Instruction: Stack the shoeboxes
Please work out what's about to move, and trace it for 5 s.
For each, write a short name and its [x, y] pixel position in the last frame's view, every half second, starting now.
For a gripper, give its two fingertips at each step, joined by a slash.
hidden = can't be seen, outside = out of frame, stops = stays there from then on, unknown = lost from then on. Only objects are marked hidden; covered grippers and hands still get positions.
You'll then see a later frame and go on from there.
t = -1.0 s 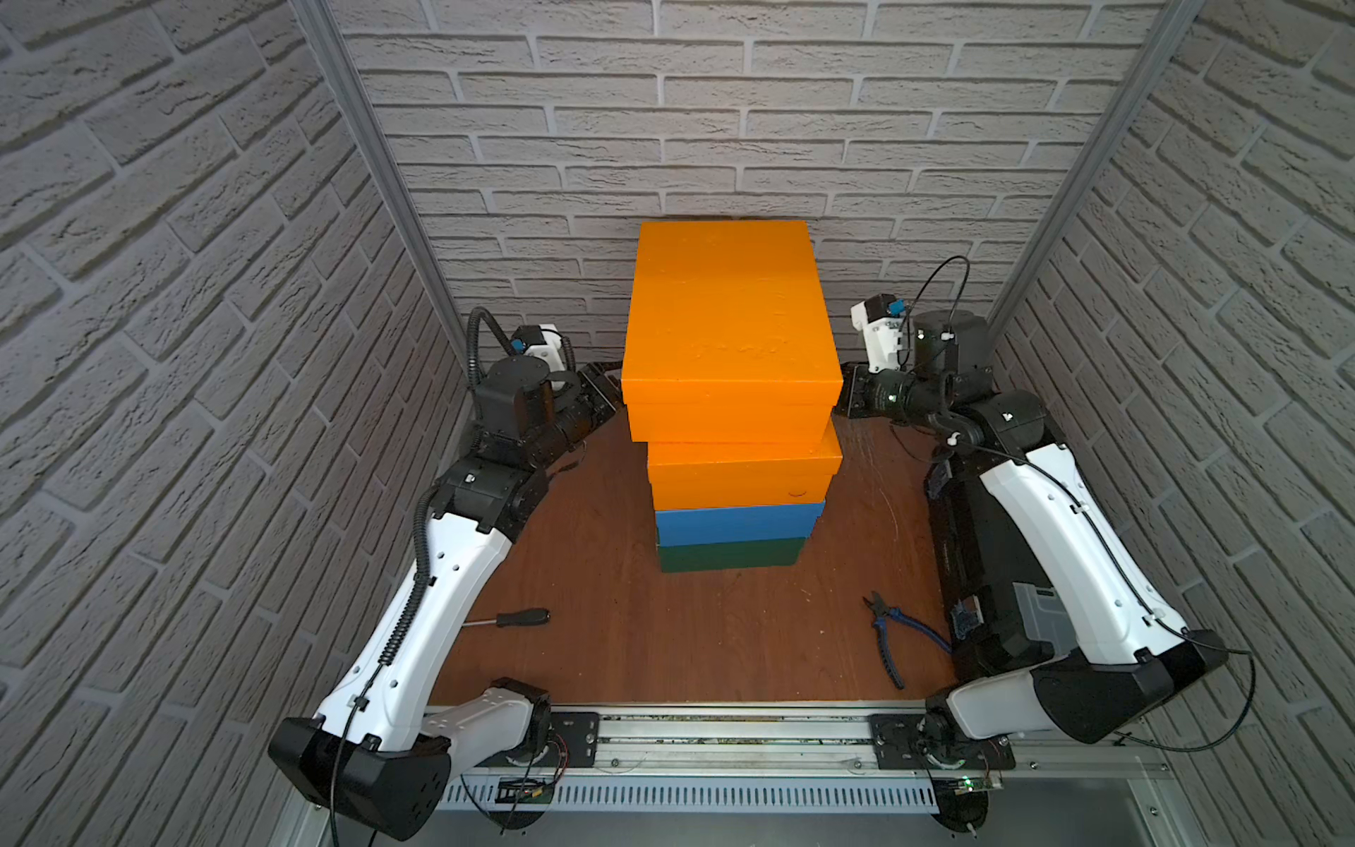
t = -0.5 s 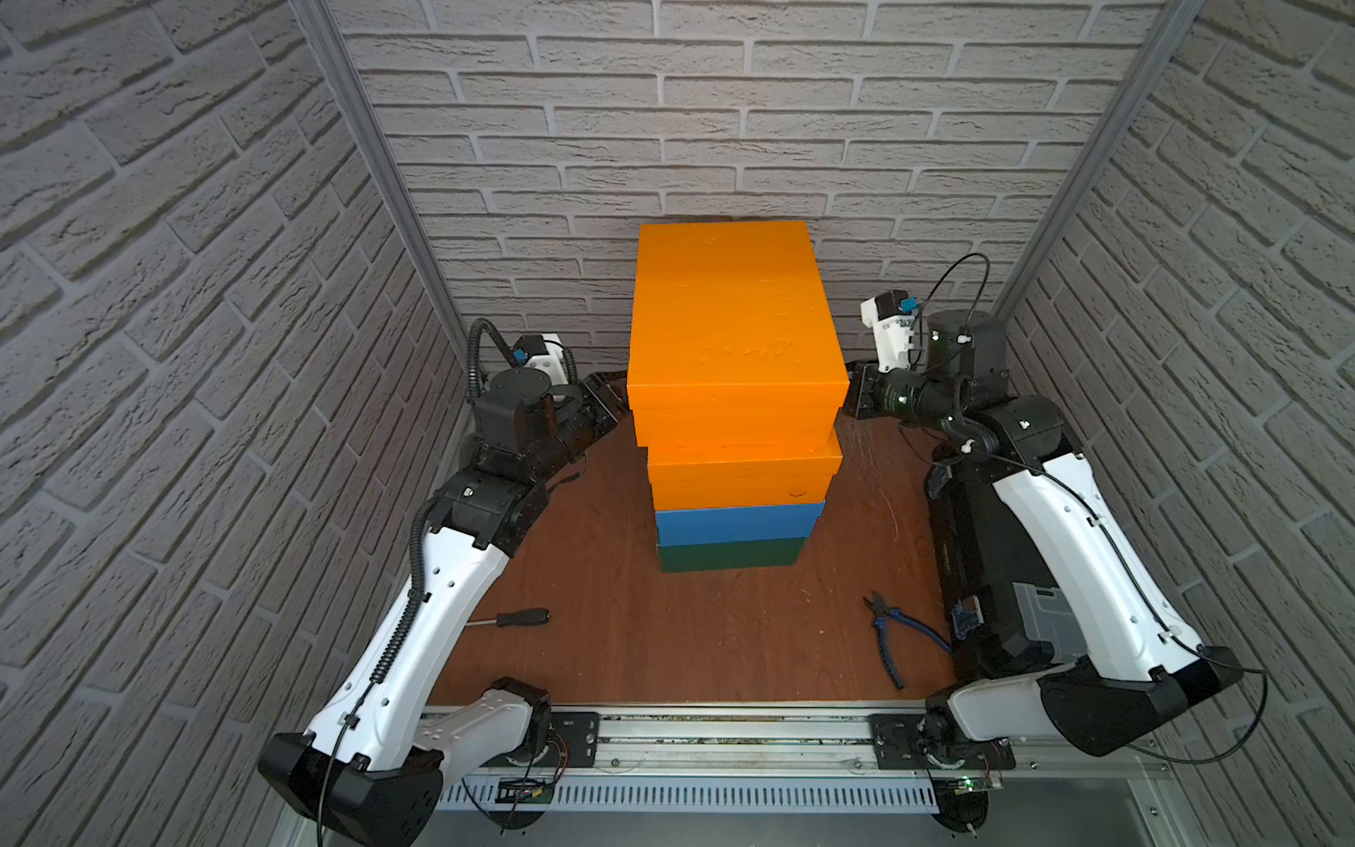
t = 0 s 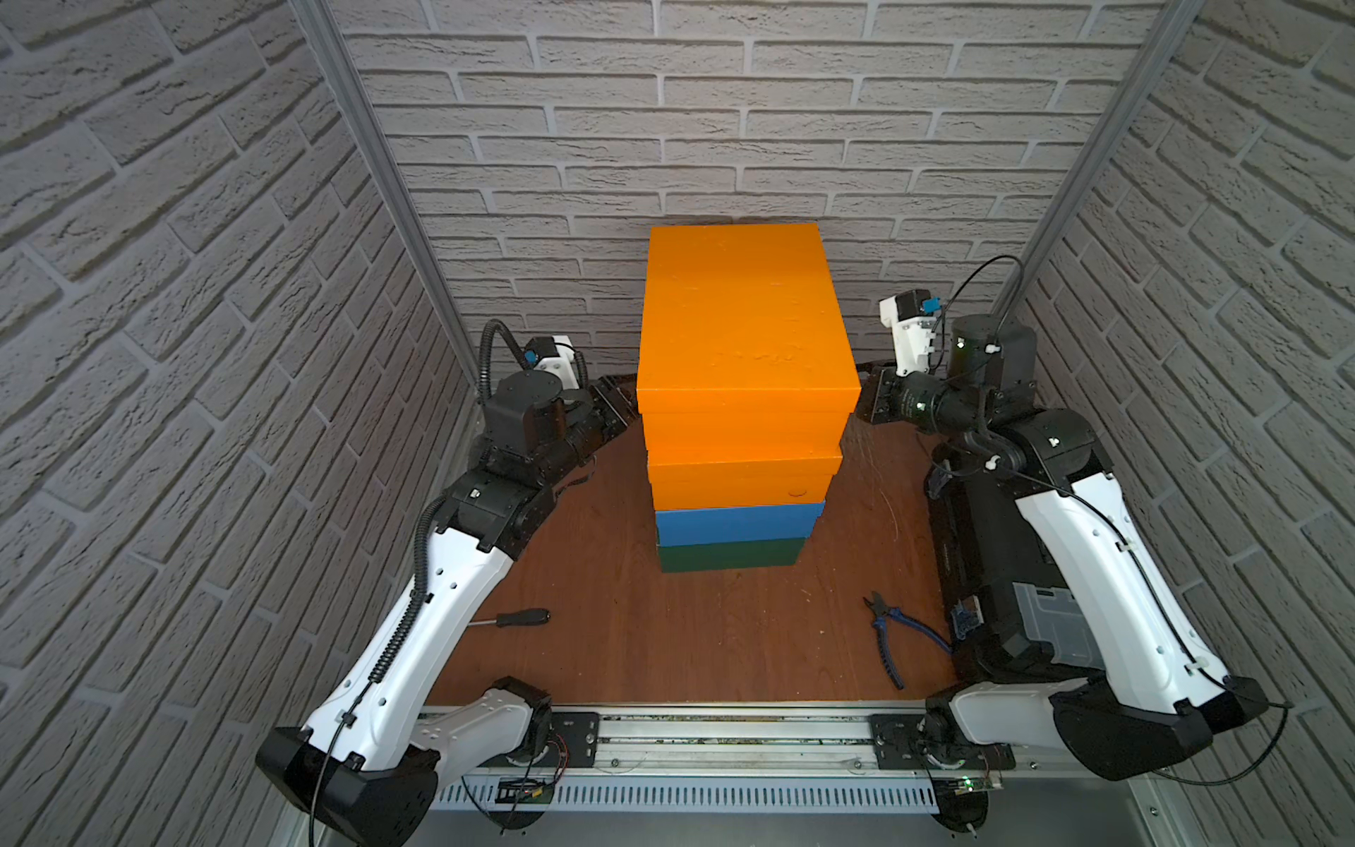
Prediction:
robot's left gripper: [630, 391]/[645, 379] [633, 395]/[647, 383] [635, 396]/[650, 384] [634, 400]/[650, 389] [629, 404]/[646, 393] [624, 402]/[641, 391] [630, 405]/[647, 395] [594, 401]/[611, 390] [607, 406]/[623, 394] [607, 406]/[623, 394] [592, 407]/[613, 392]
robot's right gripper: [835, 374]/[839, 374] [838, 378]/[841, 378] [840, 380]/[843, 380] [840, 380]/[843, 380] [836, 382]/[840, 381] [835, 381]/[839, 381] [861, 378]/[867, 379] [846, 389]/[852, 390] [838, 393]/[843, 393] [833, 394]/[839, 395] [845, 395]/[852, 395]

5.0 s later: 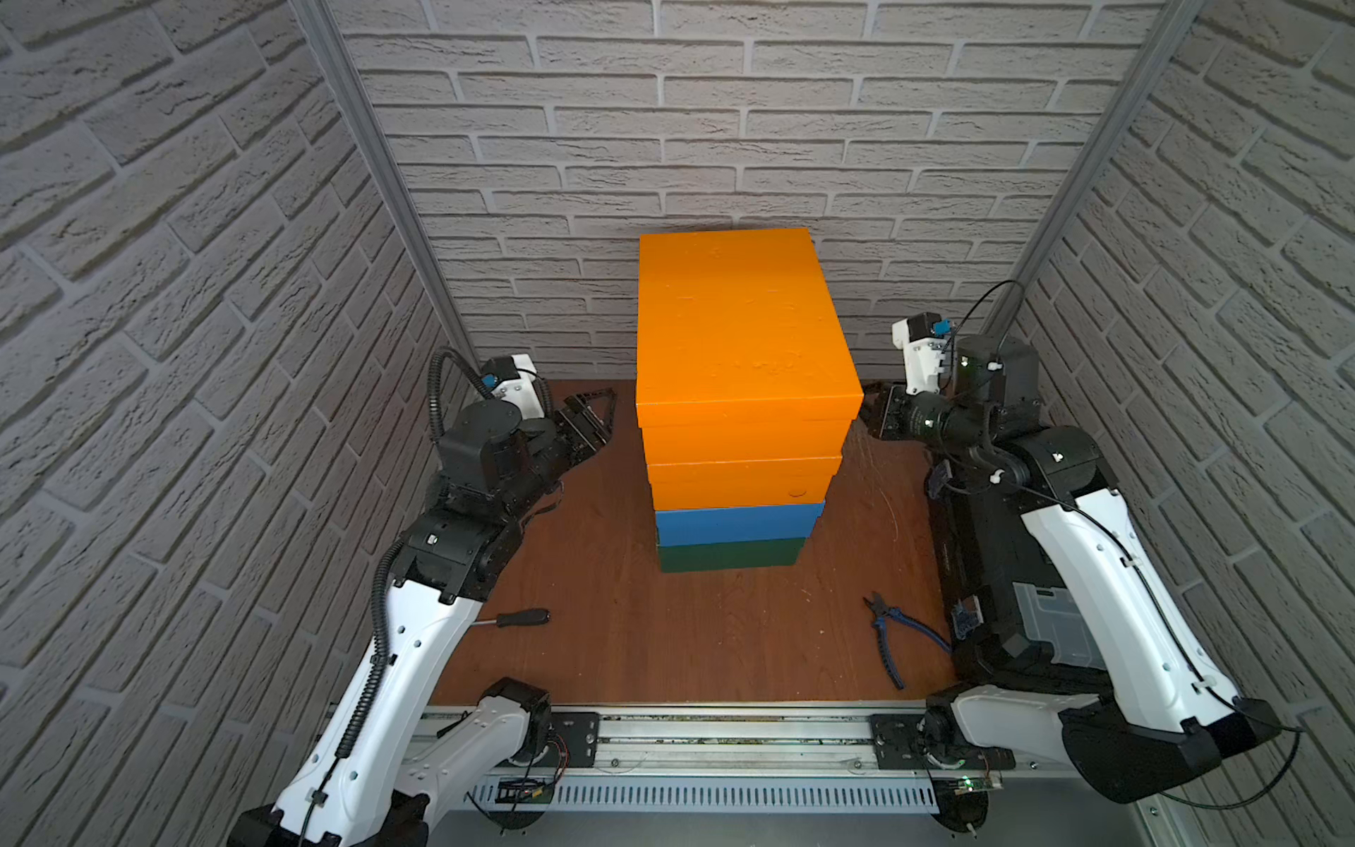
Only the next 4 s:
robot's left gripper: [587, 408]/[610, 391] [502, 458]/[554, 428] [507, 499]/[562, 484] [518, 498]/[572, 493] [498, 511]/[551, 503] [505, 509]/[555, 500] [507, 499]/[556, 491] stops
robot's right gripper: [848, 394]/[854, 395] [888, 426]/[908, 425] [876, 455]/[938, 452] [841, 486]/[894, 480] [882, 503]/[937, 510] [884, 485]/[936, 494] [870, 493]/[922, 498] [859, 483]/[910, 482] [858, 491]/[908, 490]

